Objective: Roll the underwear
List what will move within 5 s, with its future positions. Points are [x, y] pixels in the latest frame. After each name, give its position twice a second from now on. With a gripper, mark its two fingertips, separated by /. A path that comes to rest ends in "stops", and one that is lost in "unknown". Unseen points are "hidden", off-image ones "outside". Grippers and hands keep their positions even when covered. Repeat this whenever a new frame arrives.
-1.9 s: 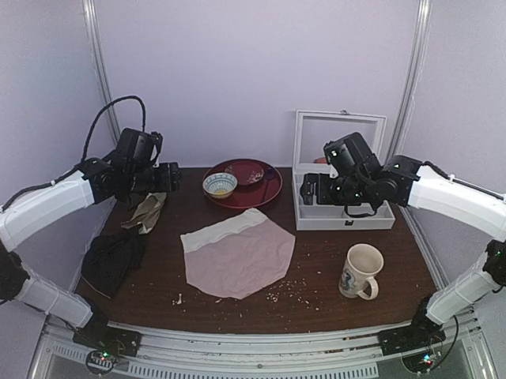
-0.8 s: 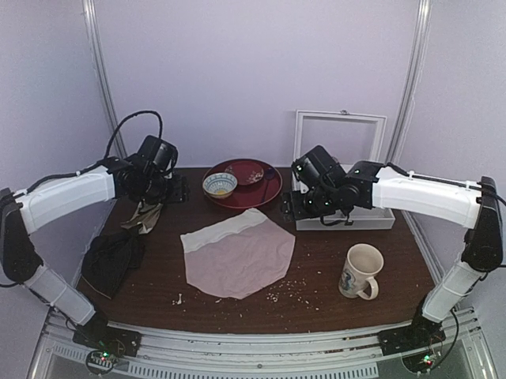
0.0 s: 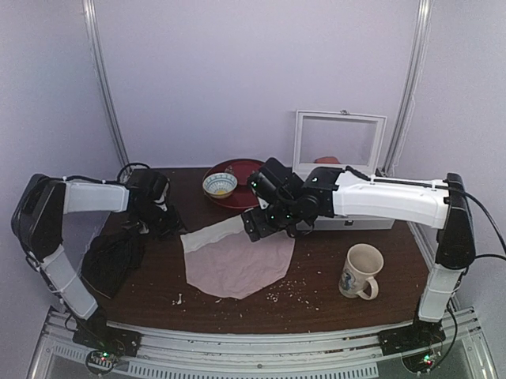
pink underwear with white waistband: [237, 256] [237, 256] [237, 256] [237, 256] [237, 256] [237, 256] [237, 256] [237, 256] [226, 259] [185, 256] [171, 254]
left gripper: [187, 231]/[179, 236] [188, 233]/[181, 238] [187, 235]/[182, 239] [185, 236]/[182, 240] [184, 238]/[181, 241] [183, 239]/[181, 241] [184, 238]/[181, 240] [184, 236]/[182, 239] [176, 223]/[173, 225] [149, 193]/[147, 196] [154, 182]/[152, 185]
right gripper: [251, 239]/[245, 223] [249, 243]/[242, 227] [237, 252]/[229, 235] [208, 274]/[201, 259] [185, 291]/[181, 278] [185, 289]/[182, 279] [187, 285]/[184, 280] [187, 283]/[185, 280] [177, 273]/[174, 270] [164, 259]/[162, 256] [176, 249]/[174, 246]

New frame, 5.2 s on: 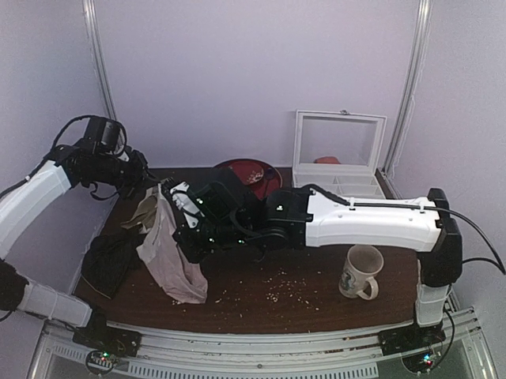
pink underwear with white waistband: [171, 253] [168, 235] [150, 245] [188, 265] [221, 254] [245, 240] [245, 245] [240, 247] stops
left gripper: [160, 181]/[158, 184] [153, 163]/[151, 166] [137, 160]/[135, 164] [186, 183]/[183, 186] [224, 181]/[222, 184] [245, 175]/[243, 178] [234, 195]/[231, 198] [221, 211]/[219, 214] [214, 215]/[211, 217] [210, 216]/[208, 218] [210, 217]/[207, 219]
right gripper: [183, 246]/[181, 243] [157, 235]/[154, 232] [148, 250]/[145, 247] [200, 244]/[197, 241] [242, 227]/[240, 224] [270, 213]/[268, 210] [252, 226]/[249, 222] [226, 245]/[224, 242] [219, 252]/[217, 249] [214, 256]/[211, 253] [211, 261]/[208, 257]

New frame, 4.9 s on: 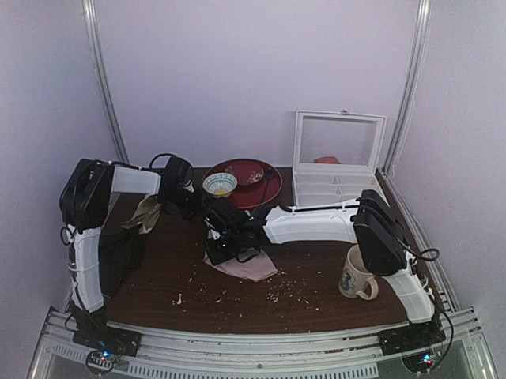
pink underwear with white waistband: [239, 247] [239, 247] [239, 247] [239, 247] [239, 247] [237, 249] [234, 252] [226, 258] stops
left gripper: [210, 216]/[208, 219] [209, 218]/[205, 221] [204, 205]/[196, 213] [208, 212]/[201, 219] [213, 216]/[207, 222] [207, 222]/[204, 225] [197, 232]/[193, 235] [185, 246]/[181, 249] stops
right gripper: [211, 260]/[209, 257] [210, 264]/[205, 257] [229, 240]/[223, 233] [235, 240]/[229, 233] [236, 242]/[230, 235] [235, 247]/[227, 240] [232, 254]/[223, 247] [243, 264]/[235, 255] [256, 257]/[250, 249] [268, 257]/[264, 252] [276, 263]/[272, 259]

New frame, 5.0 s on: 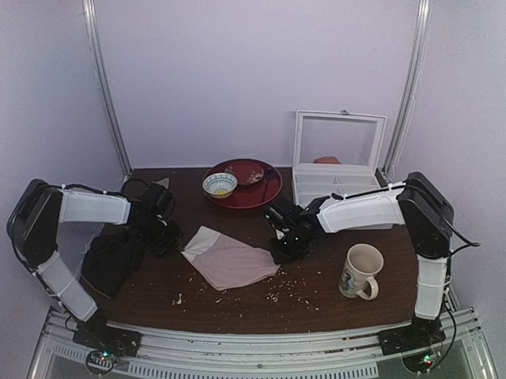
pink underwear with white waistband: [228, 259] [229, 261] [229, 261] [229, 261] [229, 261] [229, 261] [229, 261] [229, 261] [229, 261] [227, 268] [227, 273]
right gripper: [277, 263]/[273, 259] [281, 265]/[275, 258] [242, 286]/[231, 276] [230, 297]/[219, 288] [226, 301]/[216, 292] [223, 299]/[217, 293] [222, 296]/[218, 293] [222, 294]/[218, 291] [222, 293]/[219, 290] [220, 291]/[217, 288] [226, 282]/[223, 279]

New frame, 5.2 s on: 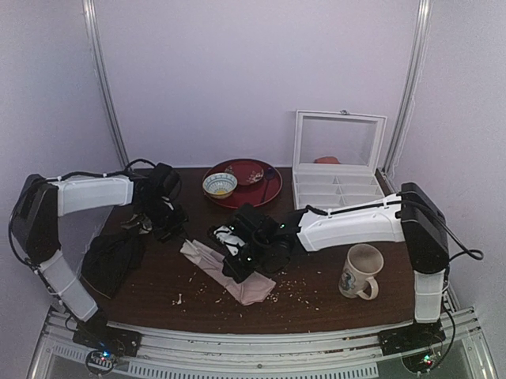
left gripper: [192, 240]/[188, 242] [195, 240]/[191, 242] [195, 240]/[190, 242] [194, 238]/[189, 241] [196, 234]/[187, 238] [197, 228]/[185, 233] [198, 232]/[186, 236] [200, 245]/[185, 246] [199, 252]/[182, 249] [201, 253]/[182, 251] [201, 257]/[181, 254]
right gripper: [232, 276]/[229, 273] [232, 278]/[229, 274] [235, 277]/[232, 274] [238, 278]/[234, 274] [242, 277]/[235, 273] [244, 271]/[235, 264] [241, 272]/[232, 265] [237, 277]/[229, 270] [244, 273]/[237, 266] [256, 285]/[246, 280] [260, 280]/[251, 276]

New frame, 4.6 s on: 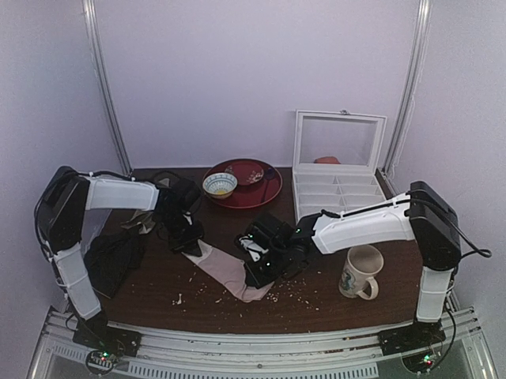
pink underwear with white waistband: [228, 271] [227, 264] [227, 258] [227, 257] [227, 258] [227, 258] [226, 258] [226, 258] [226, 259] [225, 257] [224, 255]
left gripper: [201, 256]/[182, 253] [200, 257]/[181, 254] [200, 258]/[180, 255] [200, 258]/[179, 255] [200, 258]/[179, 255] [200, 258]/[179, 255] [200, 258]/[179, 255] [200, 252]/[180, 249] [200, 244]/[182, 241] stops
right gripper: [257, 288]/[247, 284] [260, 278]/[252, 274] [264, 268]/[257, 264] [265, 270]/[259, 266] [261, 270]/[255, 266] [258, 266]/[252, 262] [260, 271]/[254, 267] [260, 271]/[253, 267] [258, 269]/[252, 266] stops

